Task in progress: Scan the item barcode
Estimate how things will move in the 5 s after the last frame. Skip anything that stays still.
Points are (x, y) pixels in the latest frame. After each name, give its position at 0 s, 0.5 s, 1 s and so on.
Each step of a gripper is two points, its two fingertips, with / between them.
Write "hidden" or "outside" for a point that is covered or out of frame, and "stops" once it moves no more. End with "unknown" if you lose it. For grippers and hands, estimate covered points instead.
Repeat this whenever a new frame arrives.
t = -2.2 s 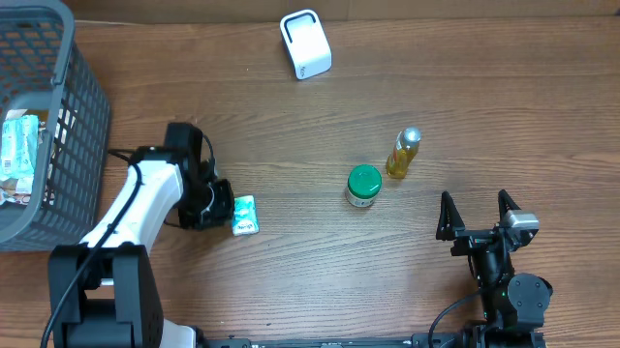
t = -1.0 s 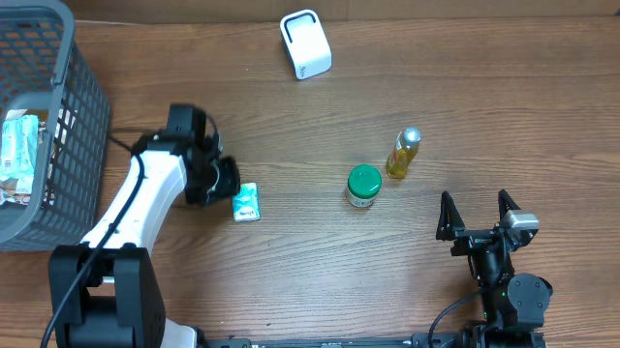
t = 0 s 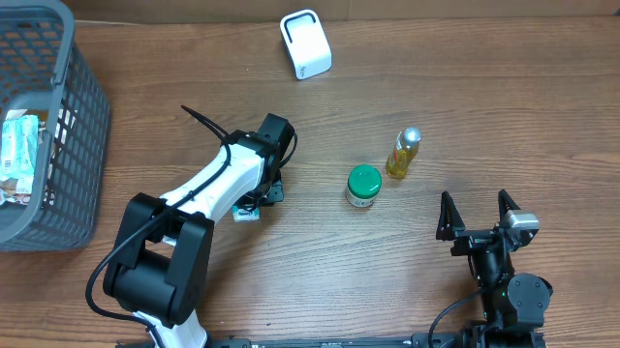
small teal tissue pack: (246, 202) (246, 201) (246, 200) (270, 178) (319, 142) (340, 141) (345, 149) stops
robot's left gripper: (247, 201)/(257, 200) (248, 200)/(257, 199) (249, 200)/(252, 200) (279, 161)/(280, 161) (319, 130)/(319, 130) (339, 141)/(339, 141) (343, 145)/(343, 145) (336, 147)/(345, 142) (325, 139)/(345, 129) (222, 40)/(276, 41) outside/(33, 6)

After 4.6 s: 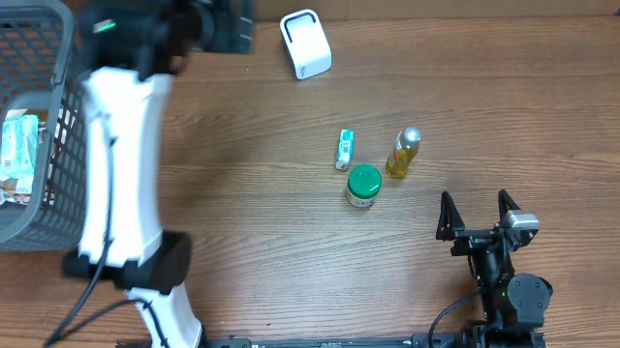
light blue wipes packet: (18, 147) (18, 147) (18, 147) (18, 147) (18, 147) (18, 147) (18, 155) (15, 155) (63, 135) (124, 111) (220, 139)
brown and cream snack pouch: (29, 158) (29, 158) (29, 158) (29, 158) (29, 158) (29, 158) (29, 158) (32, 151) (83, 132) (145, 110) (235, 139)
robot's left gripper: (176, 21)/(238, 21) outside outside outside/(41, 141) (11, 160)/(61, 149) (2, 148)/(53, 142) (16, 158)/(58, 155) (29, 152)/(30, 152) outside (47, 70)/(49, 69) (232, 142)/(234, 142)

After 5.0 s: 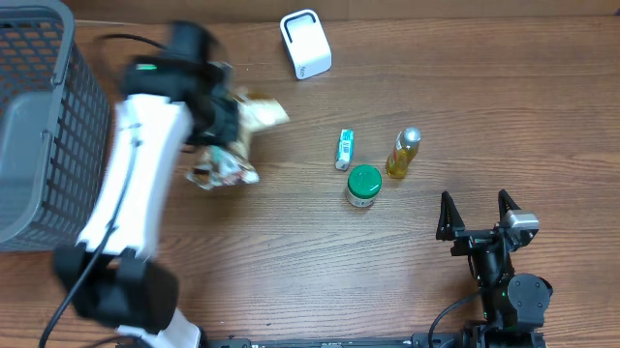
light blue wipes packet: (220, 139) (259, 169) (252, 181) (249, 179) (247, 178) (243, 177) (239, 177) (235, 176) (229, 176) (222, 173) (221, 171)
brown and cream snack pouch: (235, 139) (274, 168) (275, 177) (274, 176) (273, 176) (272, 176) (269, 175) (267, 175) (269, 172) (271, 178) (272, 177)
robot's left gripper: (232, 142)/(234, 142) (259, 162)/(263, 163) (254, 169)/(285, 181) (274, 153)/(287, 156) (279, 173)/(279, 173) (287, 194)/(288, 194) (279, 160)/(279, 160) (265, 168)/(265, 168) (267, 182)/(267, 182) (273, 171)/(275, 171) (212, 144)/(227, 142)

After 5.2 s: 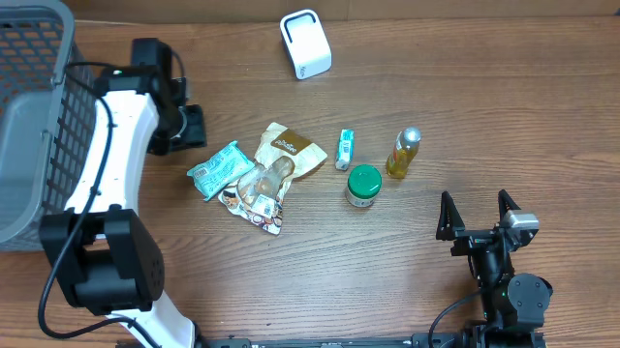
robot's left gripper: (181, 147)/(204, 142) (184, 142)/(185, 142) (199, 185)/(200, 185) (207, 198)/(207, 198) (214, 153)/(214, 153) (224, 158)/(224, 158) (219, 161)/(219, 161) (197, 143)/(198, 143) (138, 147)/(173, 136) (130, 151)/(176, 136) (130, 151)/(176, 136)

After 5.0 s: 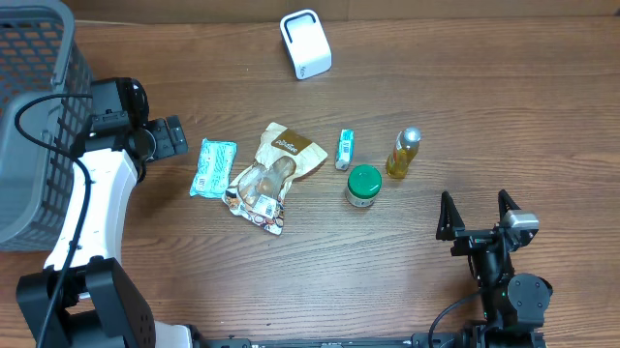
robot's right gripper: (448, 195)/(499, 192) (448, 195)/(499, 192) (448, 195)/(499, 192) (448, 195)/(499, 192) (448, 195)/(499, 192) (448, 195)/(499, 192) (448, 195)/(500, 192) (448, 195)/(500, 192) (448, 195)/(499, 192) (436, 199)/(488, 184) (460, 220)/(531, 190)

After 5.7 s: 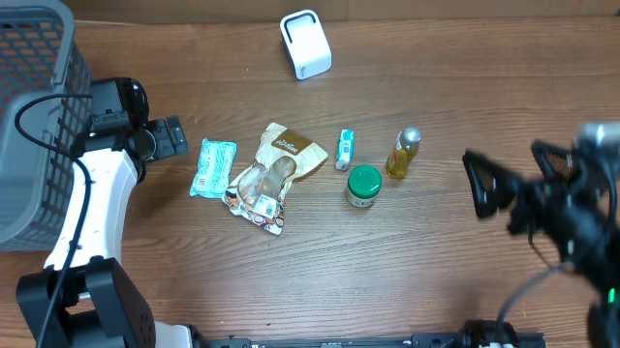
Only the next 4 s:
robot's right gripper: (464, 151)/(525, 139) (425, 127)/(460, 130) (427, 136)/(462, 144) (398, 137)/(448, 137) (361, 163)/(411, 161) (312, 171)/(361, 162) (266, 189)/(312, 173) (267, 187)/(286, 180) (279, 174)/(279, 174)

